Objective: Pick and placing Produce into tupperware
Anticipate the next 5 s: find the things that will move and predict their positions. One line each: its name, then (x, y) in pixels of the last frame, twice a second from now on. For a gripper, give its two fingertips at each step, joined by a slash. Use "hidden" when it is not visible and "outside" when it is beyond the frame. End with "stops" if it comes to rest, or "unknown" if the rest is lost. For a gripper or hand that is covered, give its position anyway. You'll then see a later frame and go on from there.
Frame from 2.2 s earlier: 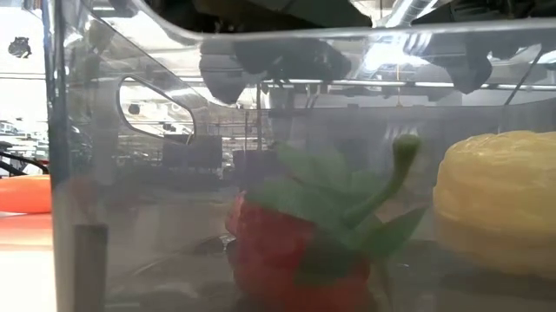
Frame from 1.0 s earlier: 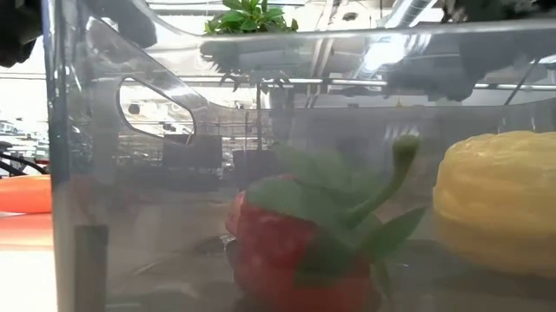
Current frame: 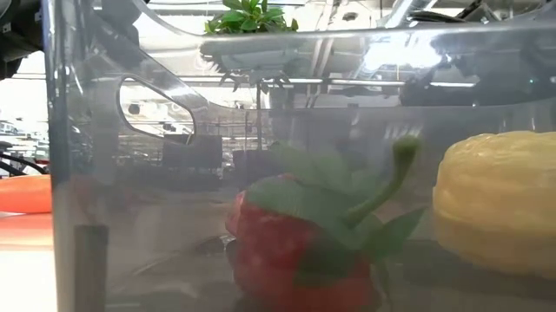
round red toy fruit: hidden hidden hidden hidden hidden hidden hidden (334, 61) hidden hidden (358, 84)
left gripper: (149, 0)/(139, 0) (144, 0)/(136, 0) (143, 0)/(135, 0) (143, 0)/(135, 0) (143, 0)/(135, 0) (143, 0)/(135, 0) (143, 0)/(135, 0) (146, 0)/(137, 0) (150, 0)/(139, 0) (151, 8)/(140, 8) (154, 34)/(142, 34)
right gripper: (400, 126)/(413, 130) (396, 136)/(416, 141) (387, 150)/(412, 154) (378, 164)/(404, 166) (368, 174)/(394, 175) (365, 178)/(387, 178) (343, 143)/(361, 143) (334, 52)/(328, 68) outside outside (346, 19)/(358, 61)

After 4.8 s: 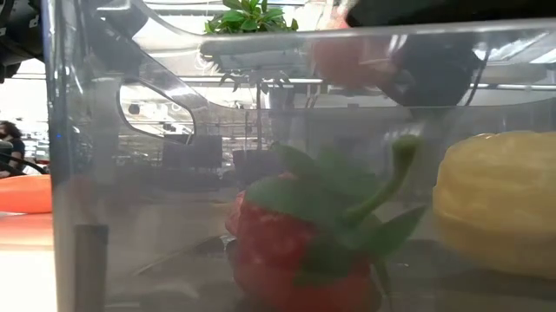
clear plastic bin: (313, 165) (320, 168) (327, 172) stops
toy strawberry: (316, 234) (325, 235) (334, 236) stops
round red toy fruit: (354, 50) (364, 135) (375, 220) stops
toy strawberry: hidden hidden hidden hidden hidden hidden hidden hidden hidden (219, 28) (250, 14)
left gripper: (149, 17)/(139, 17) (162, 58)/(148, 58) (175, 99)/(156, 99) (159, 135)/(135, 135) (142, 170)/(113, 170) (141, 185)/(112, 184) (143, 193)/(116, 191) (143, 195)/(122, 192) (183, 157)/(165, 158) (221, 42)/(205, 51) (264, 8)/(246, 19)
right gripper: (346, 19)/(358, 61) outside outside outside (328, 7)/(352, 0) (330, 8)/(353, 0) (332, 8)/(354, 0) (332, 9)/(354, 0) (328, 25)/(342, 0) (323, 46)/(330, 26) (320, 51)/(327, 35)

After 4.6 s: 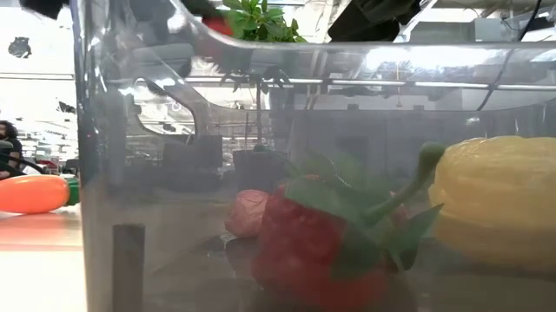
round red toy fruit: (372, 220) (372, 220) (372, 220) (454, 245) (463, 253) stops
toy strawberry: (219, 28) (258, 10) (292, 24) (310, 171) (313, 206) stops
left gripper: (228, 16)/(213, 26) (273, 6)/(255, 18) (310, 0)/(287, 23) (333, 0)/(298, 49) (286, 0)/(255, 11) (197, 0)/(186, 10) (166, 23)/(153, 2) (165, 46)/(152, 15) stops
right gripper: (321, 50)/(328, 33) (319, 51)/(327, 35) (318, 52)/(326, 36) (331, 53)/(342, 38) (325, 30)/(333, 8) (345, 37)/(350, 15) (369, 96)/(380, 80) (391, 133)/(404, 127) (382, 139)/(395, 134) (404, 152)/(417, 147) (408, 169)/(426, 165)

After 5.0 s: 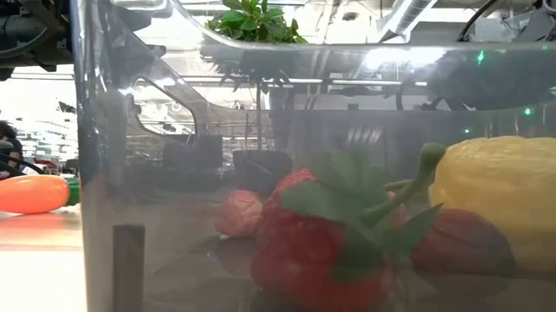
left gripper: (166, 50)/(153, 19) (165, 48)/(150, 17) (165, 47)/(149, 16) (165, 47)/(149, 16) (165, 47)/(149, 16) (165, 47)/(149, 16) (165, 50)/(149, 18) (165, 54)/(149, 21) (165, 57)/(149, 25) stops
right gripper: (408, 169)/(426, 165) (406, 177)/(426, 175) (404, 182)/(425, 182) (404, 179)/(421, 179) (401, 151)/(418, 152) (388, 83)/(399, 90) (392, 49)/(400, 63) (409, 36)/(414, 60) (426, 24)/(429, 57) (444, 10)/(431, 55) (423, 3)/(418, 45)

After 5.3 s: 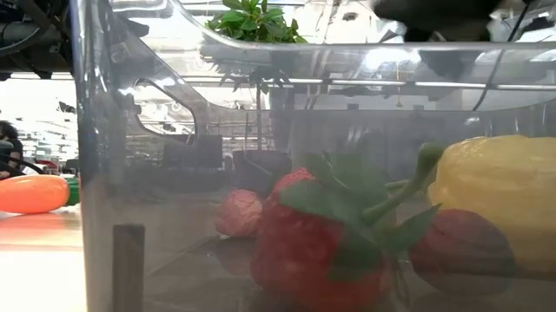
left gripper: (165, 62)/(150, 29) (165, 62)/(150, 29) (165, 64)/(150, 32) (166, 73)/(151, 44) (170, 89)/(155, 64) (175, 105)/(159, 85) (188, 117)/(175, 107) (210, 135)/(199, 140) (218, 159)/(203, 165) (214, 185)/(193, 183) (211, 196)/(191, 193)
right gripper: (374, 9)/(404, 33) (324, 17)/(369, 34) (309, 24)/(356, 36) outside outside outside outside (451, 8)/(432, 35) (472, 14)/(442, 36) (473, 17)/(442, 38) (473, 19)/(443, 40)

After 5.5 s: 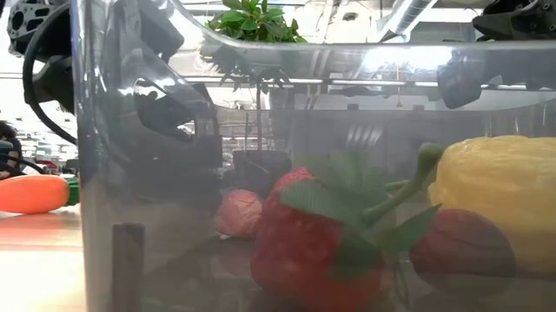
yellow toy corn cob: hidden hidden hidden (271, 43) (280, 0) (342, 36) (332, 99) (323, 163) (313, 227) stops
left gripper: (208, 204)/(191, 201) (222, 186)/(207, 187) (236, 169)/(222, 173) (279, 36)/(261, 48) (317, 0)/(308, 0) (358, 20)/(344, 50) (284, 16)/(272, 42) (209, 12)/(199, 34) (135, 9)/(127, 26) (122, 55)/(113, 72) (109, 102)/(100, 118)
right gripper: (473, 22)/(443, 42) (473, 22)/(443, 42) (473, 23)/(443, 42) (473, 26)/(447, 47) (473, 27)/(448, 49) stops

